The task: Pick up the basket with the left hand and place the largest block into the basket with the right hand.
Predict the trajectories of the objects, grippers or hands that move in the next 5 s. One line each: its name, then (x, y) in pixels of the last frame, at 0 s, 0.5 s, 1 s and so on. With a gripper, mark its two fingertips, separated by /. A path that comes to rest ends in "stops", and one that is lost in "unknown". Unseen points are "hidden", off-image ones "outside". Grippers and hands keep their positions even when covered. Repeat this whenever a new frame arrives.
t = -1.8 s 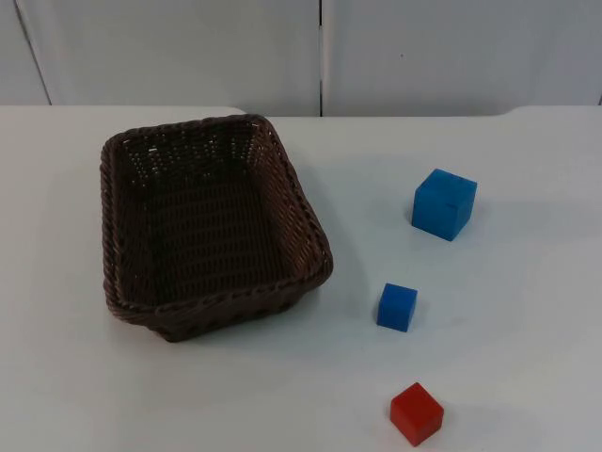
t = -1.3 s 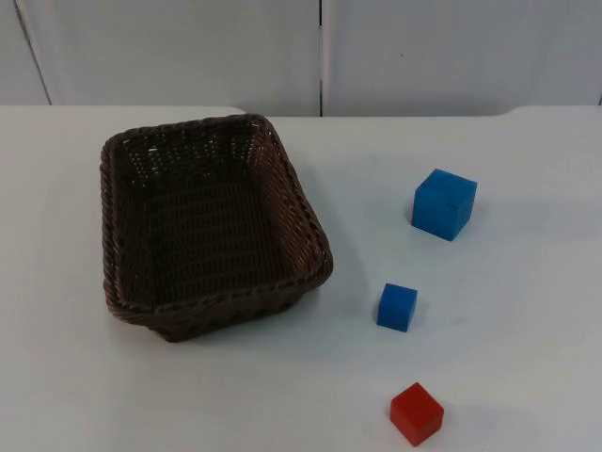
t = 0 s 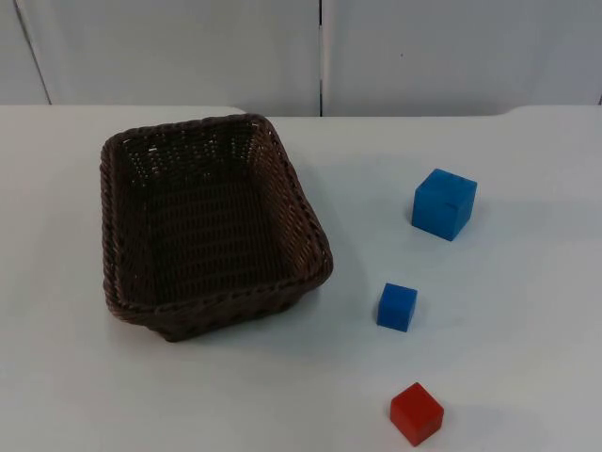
dark brown wicker basket: (212, 225) (212, 225) (212, 225) (212, 225) (212, 225) (212, 225) (211, 228) (210, 232) (210, 207) (201, 121) (200, 170)
robot's left gripper: outside outside/(33, 53) outside/(87, 129) (43, 204)/(126, 178) (81, 250)/(158, 225) (93, 268)/(167, 243) (96, 266)/(164, 244) (128, 238)/(139, 234) (129, 208)/(139, 203) (113, 111)/(125, 106) (112, 158)/(124, 153)

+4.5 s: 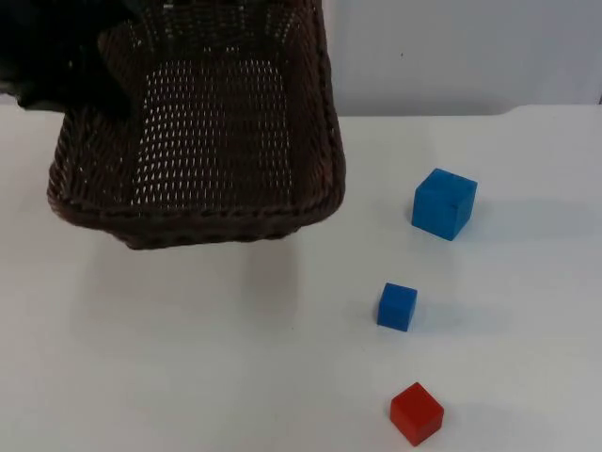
dark brown wicker basket: (201, 121) (200, 170) (186, 259) (181, 279) (180, 277) stops
robot's left gripper: (113, 111)/(125, 106) (112, 158)/(124, 153) (83, 252)/(96, 246) stops
robot's right gripper: outside outside outside outside outside outside outside outside outside (564, 129)/outside (481, 155)/(526, 115)

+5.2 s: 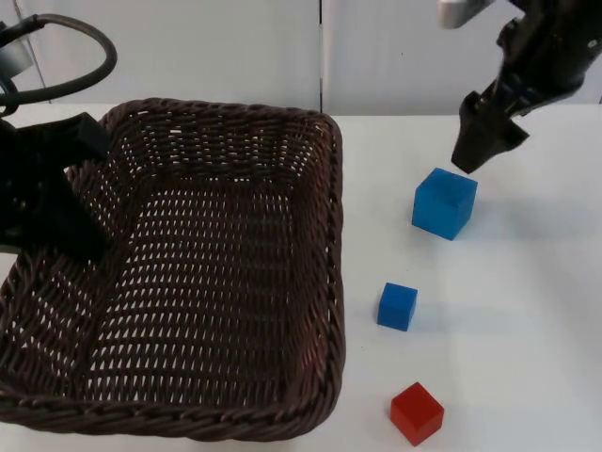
large blue cube: (444, 203) (444, 203) (443, 204) (442, 204) (464, 142) (494, 63) (489, 32) (439, 35) (295, 47) (243, 39) (238, 167)
robot's right gripper: (465, 160)/(506, 119) (444, 201)/(480, 160) (423, 223)/(458, 184) (422, 233)/(451, 204) (435, 156)/(456, 135) (474, 65)/(498, 45) (498, 53)/(524, 34) (420, 67)/(445, 46) (278, 73)/(307, 44) (227, 61)/(262, 37) (218, 182)/(250, 159)

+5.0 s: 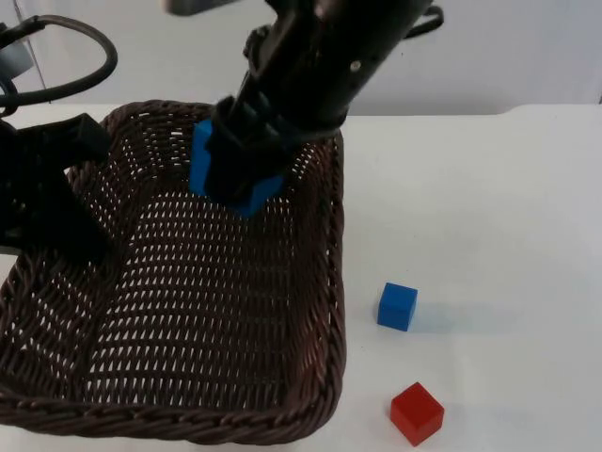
dark brown wicker basket: (180, 277) (179, 278) (178, 280) (180, 278) (190, 272) (200, 265) (217, 261) (234, 261) stops
large blue cube: (238, 167) (242, 207) (245, 219) (246, 218) (252, 218) (258, 218) (269, 221) (280, 225) stops
robot's left gripper: (84, 253)/(97, 248) (84, 253)/(96, 248) (83, 253)/(96, 248) (83, 253)/(96, 248) (80, 240)/(93, 236) (110, 252)/(121, 248) (151, 243)/(161, 239) (163, 254)/(179, 247) (132, 254)/(188, 236) (85, 172)/(149, 159) (42, 78)/(116, 65)
robot's right gripper: (218, 182)/(250, 159) (220, 221)/(251, 198) (207, 194)/(254, 160) (223, 29)/(280, 2) (269, 18)/outside outside outside outside outside outside outside

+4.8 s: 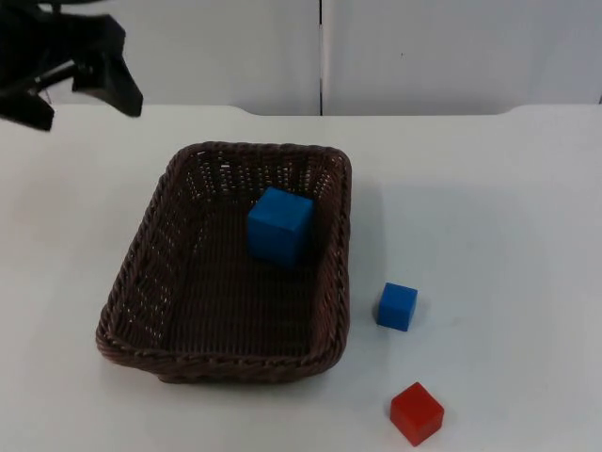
robot's left gripper: (60, 120)/(129, 108) (0, 43)/(82, 29) outside outside outside outside outside outside outside stops

